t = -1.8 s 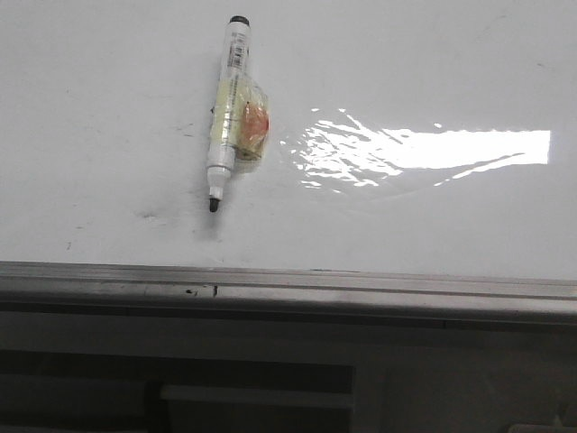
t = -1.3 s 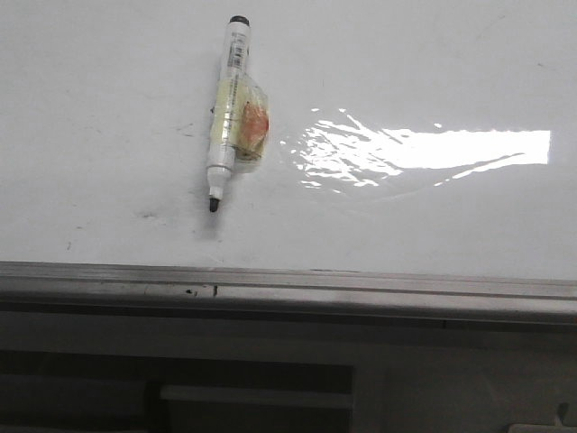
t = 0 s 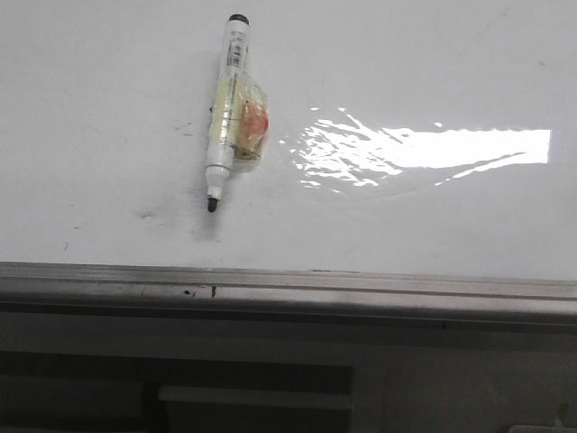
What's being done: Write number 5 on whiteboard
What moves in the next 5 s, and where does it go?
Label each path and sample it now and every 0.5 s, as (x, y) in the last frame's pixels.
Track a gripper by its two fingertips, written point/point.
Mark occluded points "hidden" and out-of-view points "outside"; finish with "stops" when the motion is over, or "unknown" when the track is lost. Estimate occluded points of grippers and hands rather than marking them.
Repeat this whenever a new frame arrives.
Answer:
white marker with taped red magnet: (232, 117) (232, 117) (232, 117) (251, 119) (282, 122) (314, 126) (319, 126) (330, 116) (393, 62) (443, 16) (440, 15)
left gripper: outside outside (245, 150)/(180, 162) (249, 166)/(197, 159) (254, 192)/(224, 155) (260, 218)/(251, 150) (263, 222)/(255, 147) (265, 221)/(252, 144) outside outside outside
right gripper: outside outside outside outside outside (445, 38)/(429, 5) (363, 104)/(344, 64) (294, 155)/(272, 112) (360, 81)/(344, 51) (413, 22)/(402, 2) outside

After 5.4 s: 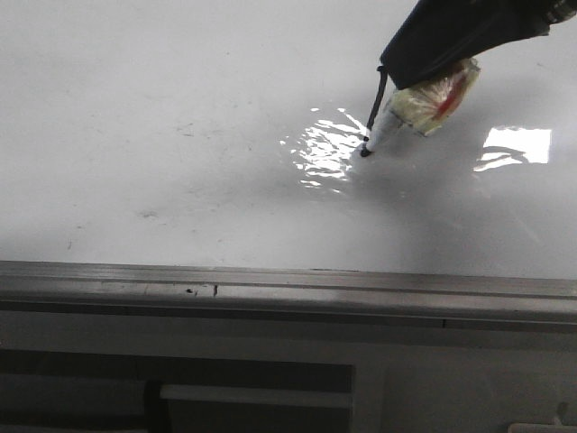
white marker with taped red magnet: (431, 77) (425, 63) (419, 50) (459, 17) (458, 13) (572, 32) hidden (284, 32) (284, 35) (267, 32) (255, 45)
left gripper: outside outside outside outside outside outside outside (299, 164)/(244, 120) (300, 165)/(247, 131) (294, 142)/(250, 132) (291, 133)/(257, 142)
right gripper: (397, 83)/(385, 60) (390, 71)/(378, 48) (384, 60)/(371, 36) (430, 18)/(421, 0) (429, 17)/(419, 0) outside outside (235, 18)/(220, 5) (231, 26)/(214, 7) outside outside

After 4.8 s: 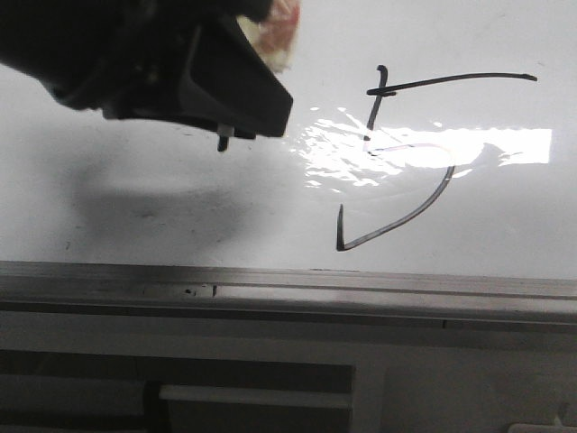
white marker with taped red magnet: (251, 29) (261, 70) (266, 99) (265, 111) (262, 119) (259, 124) stops
left gripper: (288, 119)/(252, 128) (297, 155)/(265, 164) (302, 175)/(268, 184) (299, 172)/(259, 183) (305, 148)/(243, 170) (312, 124)/(228, 159) outside outside outside outside outside

